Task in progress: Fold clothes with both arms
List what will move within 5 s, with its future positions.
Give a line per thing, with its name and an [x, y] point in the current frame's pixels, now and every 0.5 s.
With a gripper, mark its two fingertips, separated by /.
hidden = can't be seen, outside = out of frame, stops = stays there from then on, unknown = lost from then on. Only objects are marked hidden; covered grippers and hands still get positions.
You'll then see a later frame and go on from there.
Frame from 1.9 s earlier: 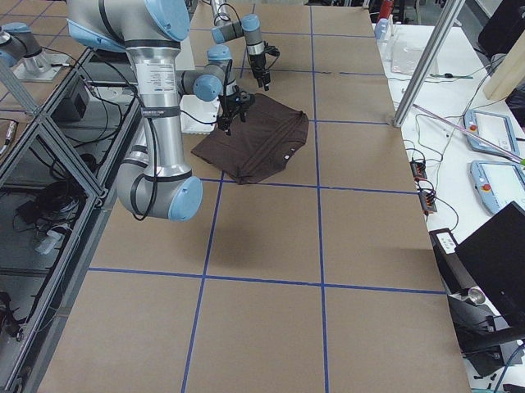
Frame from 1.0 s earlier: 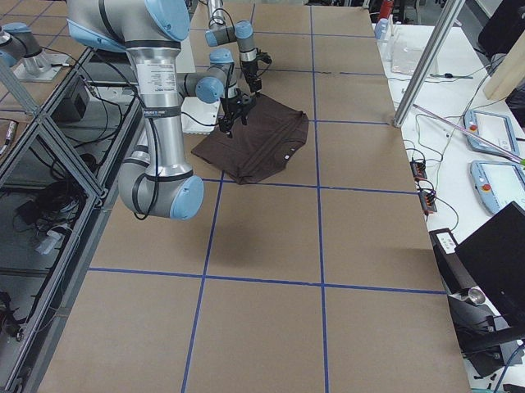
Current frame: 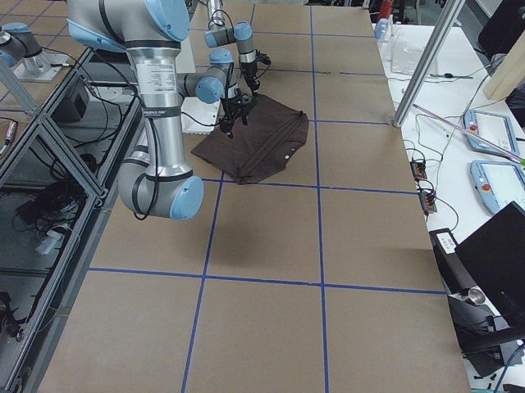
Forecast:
dark brown shirt: [254, 138] [267, 132] [279, 127] [291, 122] [295, 121] stops
robot's left gripper: [254, 96]/[256, 97] [262, 93]/[262, 93] [292, 84]/[292, 84] [330, 84]/[331, 84] [343, 88]/[344, 89] [341, 82]/[343, 84] [335, 79]/[337, 81] stops
robot's right gripper: [245, 126]/[231, 138] [244, 126]/[231, 138] [246, 126]/[233, 138] [251, 121]/[239, 134] [255, 113]/[243, 127] [260, 110]/[251, 123] [258, 115]/[255, 128] [254, 121]/[255, 132] [253, 131]/[255, 142] [250, 144]/[254, 156] [255, 131]/[251, 144]

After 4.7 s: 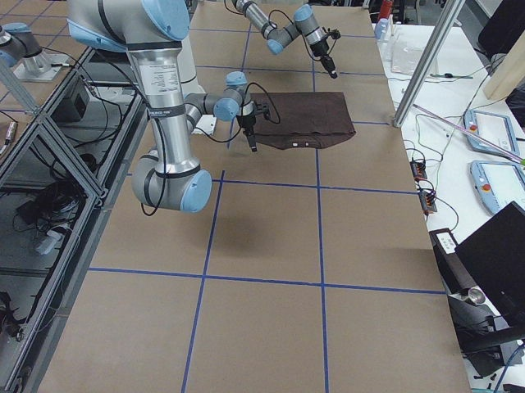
robot's left gripper: [333, 77]/[335, 78] [333, 77]/[335, 78] [333, 78]/[335, 79] [333, 78]/[335, 79] [331, 79]/[334, 80] [330, 79]/[332, 80] [329, 80]/[331, 81] [328, 80]/[331, 81] [328, 80]/[331, 81] [324, 80]/[326, 81] [291, 82]/[294, 82]
robot's right gripper: [253, 139]/[254, 151] [256, 125]/[247, 139] [260, 117]/[249, 131] [264, 111]/[254, 126] [263, 118]/[254, 130] [258, 126]/[248, 136] [256, 129]/[245, 140] [256, 131]/[246, 140] [254, 133]/[254, 134] [254, 130]/[253, 130] [242, 122]/[242, 122]

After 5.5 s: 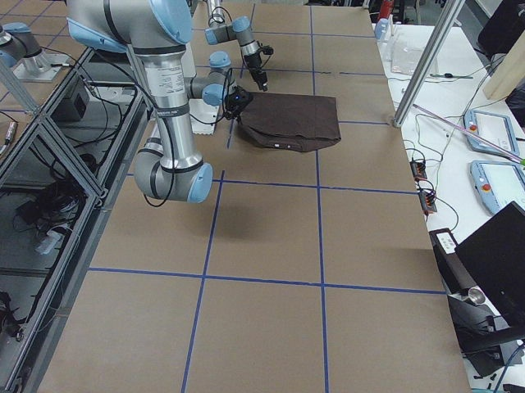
dark brown shirt: [289, 122] [289, 122] [289, 122] [289, 122] [289, 122] [289, 122] [286, 120] [286, 119] [295, 120] [302, 121] [316, 124]
robot's left gripper: [261, 90]/[265, 91] [248, 90]/[252, 93] [244, 90]/[248, 92] [241, 91]/[244, 93] [239, 92]/[242, 94] [239, 93]/[241, 94] [239, 91]/[239, 91] [250, 69]/[250, 69] [284, 69]/[284, 69] [305, 76]/[305, 76] [335, 79]/[335, 79]
robot's right gripper: [239, 121]/[238, 121] [238, 121]/[238, 122] [238, 121]/[238, 121] [238, 121]/[237, 121] [238, 121]/[237, 121] [238, 121]/[237, 121] [237, 120]/[237, 121] [245, 115]/[244, 115] [277, 109]/[277, 109] [309, 112]/[309, 112] [350, 126]/[348, 129]

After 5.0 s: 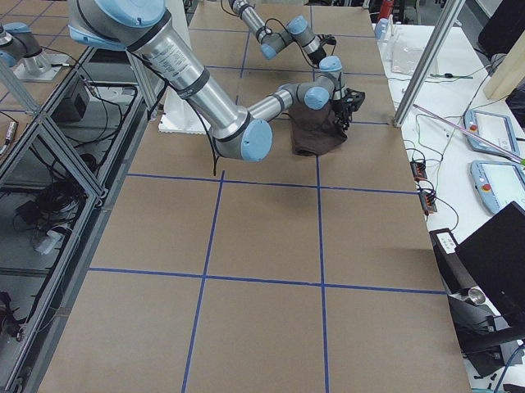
robot's left gripper: [335, 78]/[336, 79] [327, 64]/[333, 67] [310, 47]/[310, 51] [310, 7]/[305, 12] outside outside outside outside outside outside outside/[287, 0]
robot's right gripper: [351, 125]/[349, 128] [363, 119]/[357, 134] [364, 160]/[363, 178] [368, 206]/[373, 231] [329, 230]/[331, 258] [304, 243]/[308, 269] [291, 249]/[296, 275] [287, 244]/[291, 270] [287, 242]/[290, 269] [290, 238]/[294, 265] [293, 237]/[297, 264]

